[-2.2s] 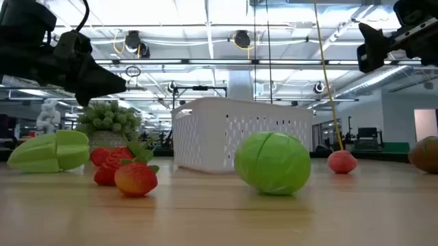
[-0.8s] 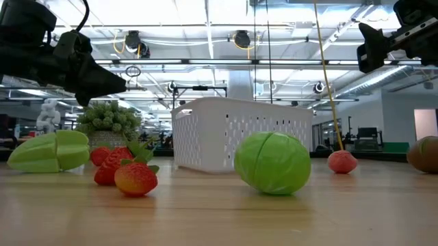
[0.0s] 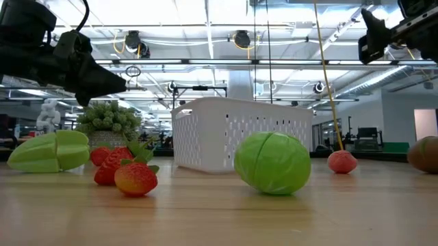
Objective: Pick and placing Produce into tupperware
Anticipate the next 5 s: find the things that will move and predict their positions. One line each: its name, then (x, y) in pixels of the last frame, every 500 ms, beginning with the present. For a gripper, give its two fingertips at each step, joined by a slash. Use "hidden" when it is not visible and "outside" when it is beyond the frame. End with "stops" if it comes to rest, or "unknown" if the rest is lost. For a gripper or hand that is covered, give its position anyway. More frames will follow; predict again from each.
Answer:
robot's left gripper: (128, 90)/(127, 84) (130, 78)/(130, 70) (122, 2)/outside outside (87, 33)/(86, 26) (92, 37)/(92, 31) (92, 33)/(92, 27) stops
robot's right gripper: outside/(361, 17) outside/(340, 23) outside outside (360, 14)/(373, 34) (395, 75)/(408, 89) (422, 101)/(437, 115) (418, 106)/(437, 118) (420, 112)/outside (430, 145)/outside (435, 156)/outside

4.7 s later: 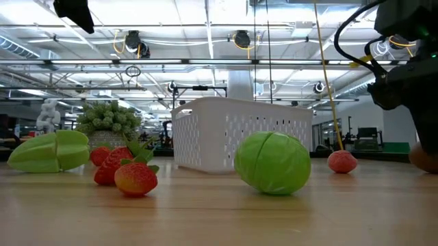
brown kiwi: (434, 155) (436, 155) (436, 155) (429, 152) (399, 131) (344, 86) (287, 32) (255, 43) (250, 92) hidden hidden
robot's left gripper: (93, 33)/(92, 28) (93, 33)/(92, 28) (93, 33)/(92, 28) (93, 33)/(92, 28) (93, 33)/(92, 27) (93, 33)/(92, 28) (96, 32)/(96, 26) (97, 32)/(97, 26) (102, 43)/(101, 39) stops
robot's right gripper: (431, 146)/outside (436, 159)/outside outside (435, 159)/outside (390, 132)/(405, 151) (313, 56)/(318, 90) (275, 13)/(273, 46) (239, 34)/(243, 56) (244, 99)/(250, 110) (248, 117)/(254, 124) (251, 132)/(257, 137)

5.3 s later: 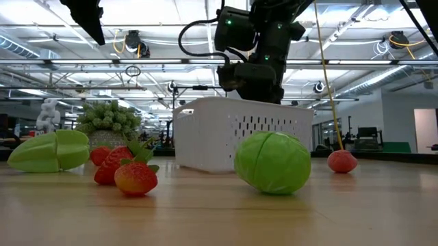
robot's right gripper: (249, 135)/(255, 139) (253, 137)/(260, 143) (251, 133)/(258, 142) (247, 130)/(254, 141) (240, 118)/(247, 131) (232, 105)/(238, 121) (225, 110)/(232, 123) (226, 117)/(233, 128) (229, 127)/(235, 136) (225, 126)/(233, 135) (232, 128)/(240, 137)

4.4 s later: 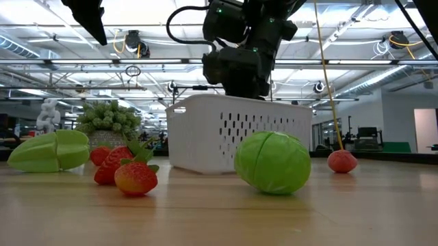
robot's right gripper: (227, 126)/(234, 135) (231, 128)/(239, 137) (236, 129)/(243, 138) (236, 127)/(243, 136) (245, 60)/(249, 83) (325, 62)/(327, 82) (354, 137)/(356, 140) (336, 147)/(341, 152) (333, 148)/(337, 151) (339, 159)/(344, 161) (339, 159)/(343, 161)

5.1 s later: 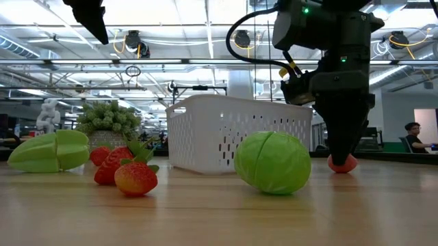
pinkish-red lychee: (342, 162) (343, 162) (344, 162) (344, 162) (344, 162) (343, 162) (343, 161) (344, 161) (344, 161) (343, 156) (342, 135)
robot's right gripper: (339, 159)/(343, 161) (339, 159)/(343, 160) (336, 115)/(340, 123) (350, 126)/(356, 135) (339, 136)/(346, 148) (346, 150)/(353, 158) (339, 149)/(346, 158) (341, 158)/(350, 165) (341, 160)/(348, 165) (341, 161)/(346, 164) (349, 149)/(354, 153)

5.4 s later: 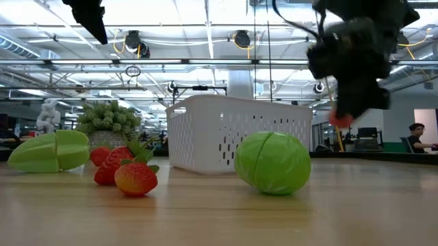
pinkish-red lychee: (341, 118) (288, 71) (258, 66) (259, 102) hidden hidden hidden hidden hidden hidden hidden
robot's left gripper: (106, 44)/(105, 40) (107, 44)/(106, 40) (113, 42)/(112, 37) (111, 42)/(110, 38) (111, 42)/(110, 38) (111, 42)/(110, 38) (111, 42)/(110, 38) (111, 42)/(110, 38) (110, 41)/(108, 36) (101, 50)/(99, 44) (86, 80)/(88, 79)
robot's right gripper: (342, 117)/(347, 124) (286, 57)/(288, 70) (257, 59)/(259, 71) (251, 101)/(253, 105) (261, 121)/(262, 124) (267, 135)/(269, 137) (266, 132)/(269, 136) (266, 131)/(268, 136) (236, 88)/(239, 99) (219, 37)/(216, 57) outside

